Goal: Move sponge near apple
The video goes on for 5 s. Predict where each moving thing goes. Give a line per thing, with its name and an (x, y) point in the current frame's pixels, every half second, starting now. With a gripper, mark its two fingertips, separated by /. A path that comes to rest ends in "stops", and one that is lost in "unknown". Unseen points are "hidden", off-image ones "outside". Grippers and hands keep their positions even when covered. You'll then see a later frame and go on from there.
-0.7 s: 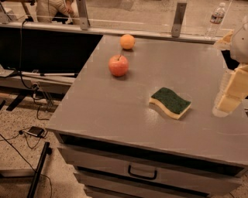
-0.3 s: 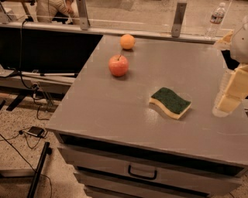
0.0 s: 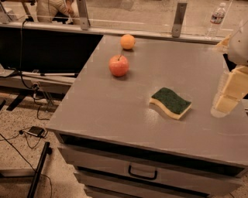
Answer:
green and yellow sponge: (170, 103) (170, 103) (170, 103) (170, 103) (170, 103) (170, 103) (167, 107) (165, 111) (161, 107) (154, 95) (146, 81)
robot gripper: (217, 114)/(214, 49) (205, 112)/(210, 61) (194, 116)/(206, 74) (183, 123)/(200, 84) (172, 129)/(190, 90) (165, 132)/(183, 90) (163, 126)/(176, 95) (164, 120)/(170, 101) (160, 115)/(166, 97) (154, 103)/(159, 86) (146, 88)/(150, 72)

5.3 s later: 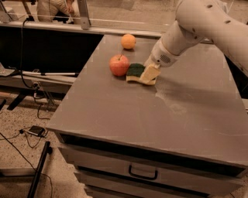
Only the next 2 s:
robot gripper: (143, 80)/(145, 65) (142, 80)/(145, 65) (142, 79)/(144, 64) (143, 83)/(146, 60) (150, 85)/(153, 48)

